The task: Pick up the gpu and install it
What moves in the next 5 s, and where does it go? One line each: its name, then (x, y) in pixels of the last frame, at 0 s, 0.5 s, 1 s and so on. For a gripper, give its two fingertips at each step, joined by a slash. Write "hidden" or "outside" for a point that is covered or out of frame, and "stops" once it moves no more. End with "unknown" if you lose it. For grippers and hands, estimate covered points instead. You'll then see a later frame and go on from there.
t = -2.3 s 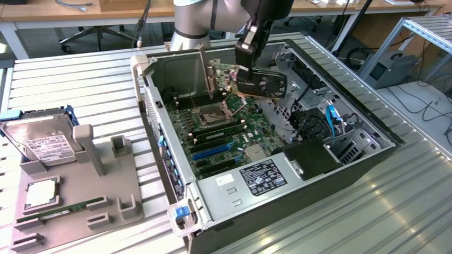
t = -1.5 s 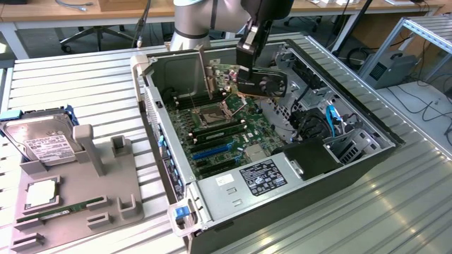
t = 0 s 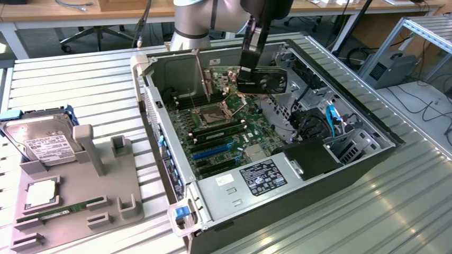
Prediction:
graphics card: (244, 80) (244, 80) (243, 80) (243, 80) (242, 80) (241, 80) (240, 81) (239, 81) (238, 82) (236, 82) (232, 83)
gripper: (245, 72)/(244, 78) (245, 72)/(244, 78) (244, 72)/(244, 78) (244, 72)/(244, 78) (243, 72)/(245, 78) (243, 73)/(245, 78) (242, 73)/(245, 78) (242, 73)/(245, 78) (242, 73)/(245, 79) (238, 74)/(241, 80) (233, 74)/(236, 80)

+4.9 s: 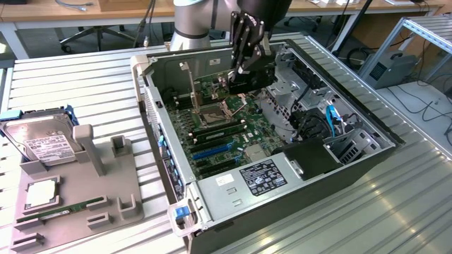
graphics card: (232, 83) (229, 84) (231, 85) (236, 86) (240, 87) (244, 88) (246, 89) stops
gripper: (234, 74)/(237, 80) (230, 75)/(233, 81) (234, 77)/(237, 82) (239, 77)/(242, 83) (243, 78)/(246, 84) (248, 79)/(251, 84) (251, 80)/(254, 85) (250, 81)/(253, 86) stops

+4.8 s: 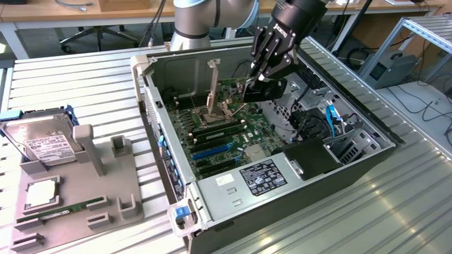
graphics card: (246, 90) (248, 93) (250, 96) (246, 101) (239, 107) (233, 113) (231, 114) (229, 115) (227, 116) (226, 118) (225, 119)
gripper: (249, 82)/(252, 88) (249, 84)/(253, 90) (250, 87)/(254, 92) (251, 91)/(255, 97) (240, 101)/(244, 106) (235, 105)/(239, 111) (234, 107)/(238, 112) (232, 108)/(236, 114) (230, 109)/(234, 115) (229, 111)/(232, 116) (227, 112)/(231, 118)

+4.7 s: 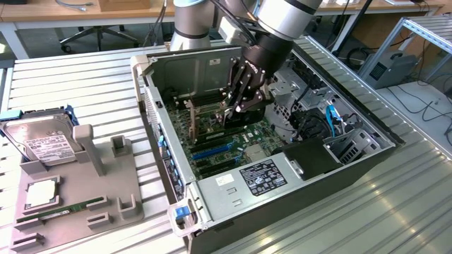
graphics card: (226, 119) (225, 120) (223, 121) (222, 122) (222, 123) (221, 124) (219, 125) (217, 126) (216, 127) stops
gripper: (228, 111)/(231, 117) (227, 113)/(230, 118) (226, 114)/(229, 120) (225, 115)/(229, 121) (225, 116)/(228, 121) (223, 116)/(226, 122) (221, 117)/(224, 123) (220, 118)/(223, 124) (219, 120)/(222, 126) (217, 121)/(220, 127) (217, 123)/(220, 129)

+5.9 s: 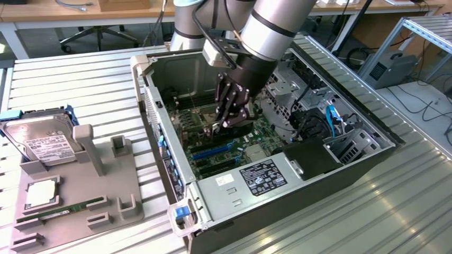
graphics card: (214, 132) (214, 133) (213, 135) (213, 137) (212, 138) stops
gripper: (216, 126)/(219, 132) (216, 127)/(219, 133) (215, 129)/(218, 135) (214, 131)/(216, 137) (213, 132)/(215, 138) stops

